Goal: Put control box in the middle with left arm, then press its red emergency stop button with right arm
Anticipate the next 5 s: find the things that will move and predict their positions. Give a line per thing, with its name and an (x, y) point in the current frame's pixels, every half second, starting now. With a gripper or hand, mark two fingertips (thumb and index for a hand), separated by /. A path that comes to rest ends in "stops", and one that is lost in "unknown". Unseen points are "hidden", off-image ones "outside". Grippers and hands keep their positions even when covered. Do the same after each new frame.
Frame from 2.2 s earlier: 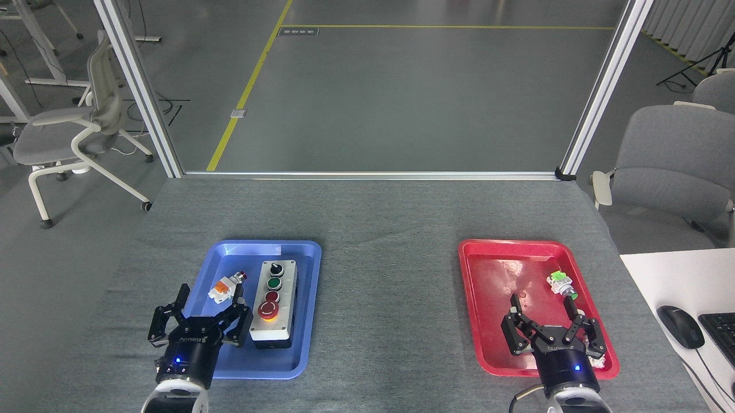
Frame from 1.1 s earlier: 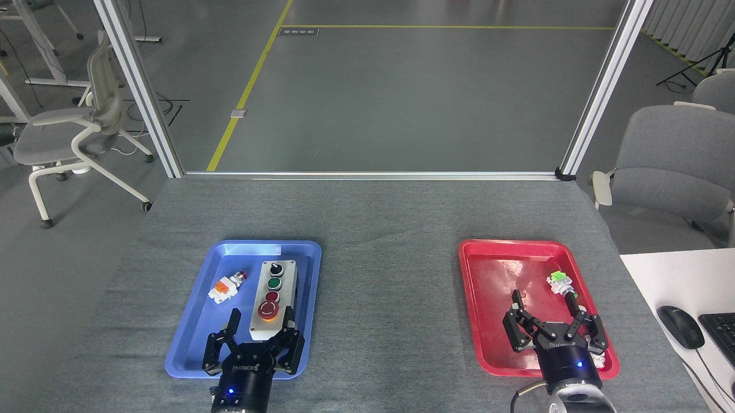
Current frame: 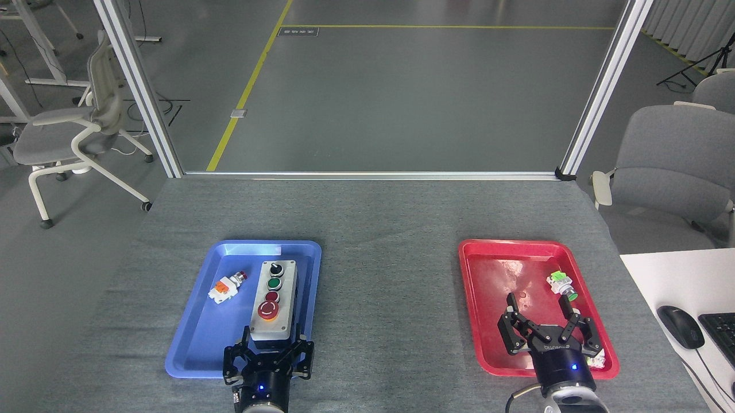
grey control box with buttons: (273, 303) (274, 302) (273, 298) (269, 274) (308, 267) (377, 278) (396, 306) (399, 312) (401, 316) (402, 320) (389, 319)
robot's left gripper: (246, 329)/(292, 325) (245, 325)/(289, 321) (248, 311)/(287, 306) (272, 297)/(272, 297) (291, 256)/(291, 256) (368, 285)/(368, 285) (387, 315)/(387, 315) (373, 317)/(405, 329) (371, 318)/(410, 333) (374, 327)/(416, 343) (334, 327)/(377, 342)
robot's right gripper: (558, 297)/(511, 296) (559, 299)/(512, 298) (553, 301)/(507, 299) (545, 302)/(499, 300) (541, 302)/(495, 301) (544, 300)/(498, 299) (545, 300)/(499, 298) stops

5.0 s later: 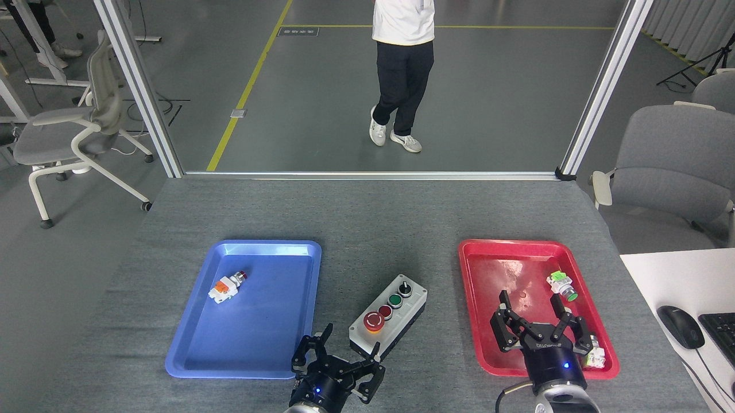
human hand on the left: outside outside outside (512, 100)/(506, 103) (534, 124)/(525, 130) (540, 124)/(528, 132) (540, 103)/(526, 107) (644, 135)/(642, 143) outside outside outside
human hand on the right: outside outside outside (507, 86)/(500, 93) (519, 103)/(508, 110) outside (701, 288)/(709, 308) (694, 312)/(700, 331) stops
robot's left gripper: (331, 326)/(373, 341) (245, 302)/(292, 310) (172, 255)/(218, 250) (143, 253)/(186, 244) (147, 256)/(191, 250) (183, 286)/(225, 279) (189, 289)/(231, 281) stops
robot's right gripper: (550, 296)/(503, 294) (557, 306)/(510, 303) (554, 307)/(506, 304) (556, 308)/(508, 306) (559, 304)/(510, 302) (557, 309)/(509, 307) stops

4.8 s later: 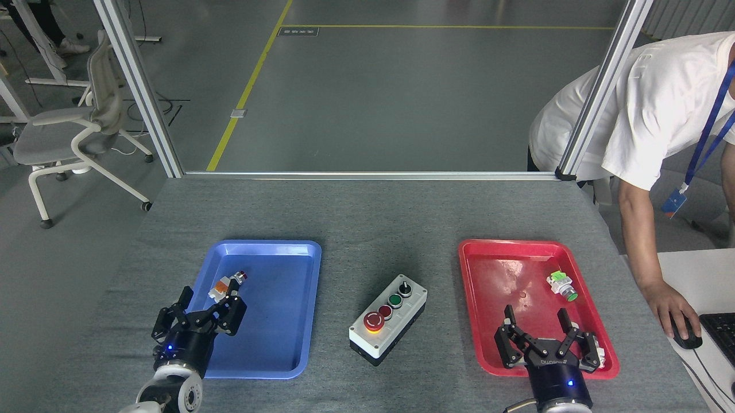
robot's right gripper: (557, 310)/(509, 308) (559, 308)/(511, 305) (562, 307)/(514, 303) (561, 292)/(513, 289) (563, 289)/(515, 288) (564, 286)/(516, 287) (560, 287)/(514, 288) (551, 293)/(505, 296) (464, 303)/(464, 303) (391, 308)/(391, 308) (371, 319)/(371, 319)

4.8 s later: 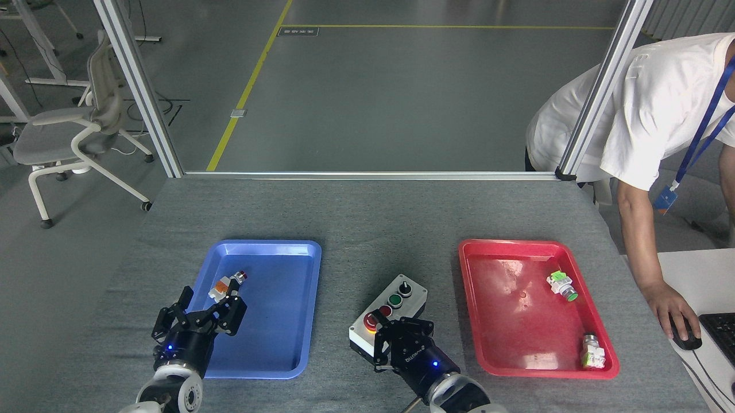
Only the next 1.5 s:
robot's right gripper: (375, 314)/(375, 314) (370, 320)/(370, 320) (432, 275)/(393, 288) (541, 274)/(498, 278)

